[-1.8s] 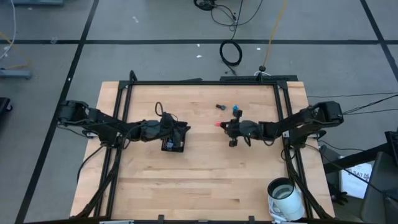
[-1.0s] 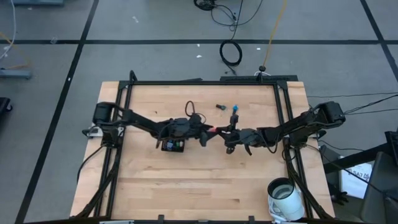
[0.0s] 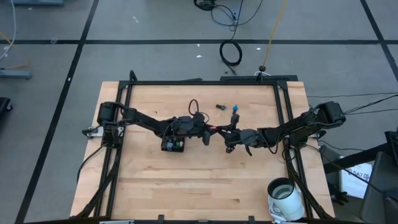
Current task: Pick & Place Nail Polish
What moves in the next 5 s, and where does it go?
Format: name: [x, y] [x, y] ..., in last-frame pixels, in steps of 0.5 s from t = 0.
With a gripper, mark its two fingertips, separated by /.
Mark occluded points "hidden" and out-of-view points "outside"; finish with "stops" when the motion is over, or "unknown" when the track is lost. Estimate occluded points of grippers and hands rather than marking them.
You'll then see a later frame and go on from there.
pink nail polish bottle: [215, 128] [211, 126] [190, 132] [178, 136] [174, 137] hidden hidden hidden [177, 141] stops
robot's left gripper: [218, 129]/[219, 130] [216, 124]/[217, 126] [196, 130]/[197, 132] [178, 136]/[180, 137] [177, 135]/[179, 137] [176, 136]/[178, 138] [174, 135]/[181, 141] [181, 129]/[188, 139] [174, 111]/[185, 120] stops
robot's right gripper: [216, 130]/[216, 128] [216, 129]/[219, 121] [224, 124]/[228, 115] [228, 120]/[232, 112] [228, 120]/[232, 112] [228, 120]/[232, 112] [228, 120]/[232, 113] [228, 118]/[233, 111] [233, 115]/[239, 111] [230, 112]/[236, 109] [234, 114]/[239, 110]

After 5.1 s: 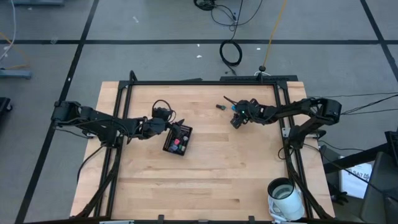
blue nail polish bottle: [234, 110] [234, 110] [233, 111] [223, 118] [217, 122] [218, 123] [218, 123] [218, 123] [218, 123] [215, 126] [207, 133]
robot's left gripper: [175, 111]/[185, 119] [175, 112]/[185, 120] [175, 112]/[185, 120] [178, 114]/[188, 120] [200, 120]/[205, 126] [219, 123]/[224, 130] [220, 123]/[225, 129] [220, 122]/[223, 126] [221, 124]/[222, 125] [221, 123]/[222, 124] [213, 128]/[214, 131]
robot's right gripper: [235, 115]/[239, 110] [235, 115]/[238, 113] [234, 115]/[235, 114] [226, 117]/[227, 116] [220, 123]/[221, 121] [220, 124]/[221, 123] [221, 124]/[221, 122] [220, 125]/[221, 123] [221, 125]/[221, 124] [221, 127]/[221, 122] [223, 125]/[225, 117]

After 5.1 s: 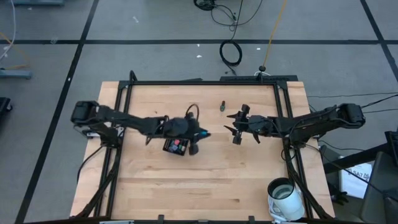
blue nail polish bottle: [205, 134] hidden hidden hidden hidden [171, 143] stops
dark green nail polish bottle: [223, 106] [223, 106] [223, 106] [223, 106] [223, 106] [223, 106] hidden [214, 111] stops
robot's left gripper: [209, 132]/[210, 134] [181, 136]/[183, 138] [175, 143]/[176, 145] [171, 137]/[176, 141] [171, 127]/[179, 135] [176, 119]/[183, 127] stops
robot's right gripper: [223, 125]/[226, 117] [223, 125]/[226, 117] [223, 125]/[226, 117] [223, 125]/[226, 117] [224, 116]/[228, 110] [222, 109]/[227, 105] [217, 108]/[222, 104] [217, 114]/[219, 108] [219, 116]/[220, 114] [217, 117]/[220, 111] [212, 116]/[214, 108]

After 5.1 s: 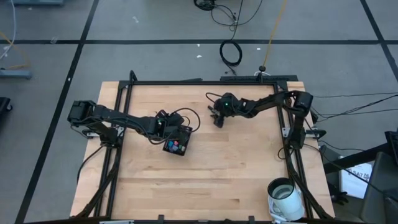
dark green nail polish bottle: [212, 110] [211, 112] [210, 112] [209, 121] [205, 133] [202, 139] [200, 134] [198, 129] [198, 125] [199, 123] [201, 122]
robot's left gripper: [177, 118]/[184, 127] [177, 118]/[184, 127] [177, 118]/[185, 126] [187, 120]/[194, 128] [193, 120]/[199, 129] [178, 107]/[186, 115] [185, 117]/[192, 125] [198, 121]/[204, 128] [201, 121]/[207, 127] [206, 122]/[211, 127] [207, 122]/[208, 123]
robot's right gripper: [211, 116]/[214, 109] [213, 118]/[215, 114] [214, 119]/[215, 116] [206, 122]/[206, 118] [203, 133]/[203, 129] [195, 142]/[195, 138] [195, 132]/[195, 127] [200, 127]/[201, 123] stops

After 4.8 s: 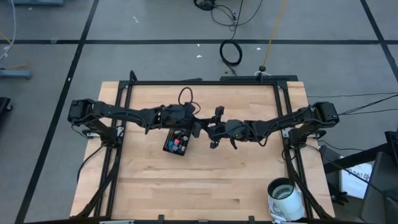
dark green nail polish bottle: [200, 122] [198, 121] [193, 121] hidden hidden [179, 145] stops
robot's left gripper: [207, 123]/[209, 125] [203, 118]/[204, 119] [190, 130]/[191, 131] [179, 135]/[182, 138] [180, 131]/[185, 138] [167, 116]/[172, 124] [155, 117]/[159, 125] stops
robot's right gripper: [199, 124]/[200, 120] [204, 130]/[205, 122] [215, 128]/[217, 120] [222, 122]/[225, 114] [224, 121]/[227, 113] [236, 115]/[239, 107] [246, 121]/[249, 113] [256, 123]/[257, 115] [254, 126]/[255, 119] [250, 128]/[251, 121] [249, 129]/[251, 121]

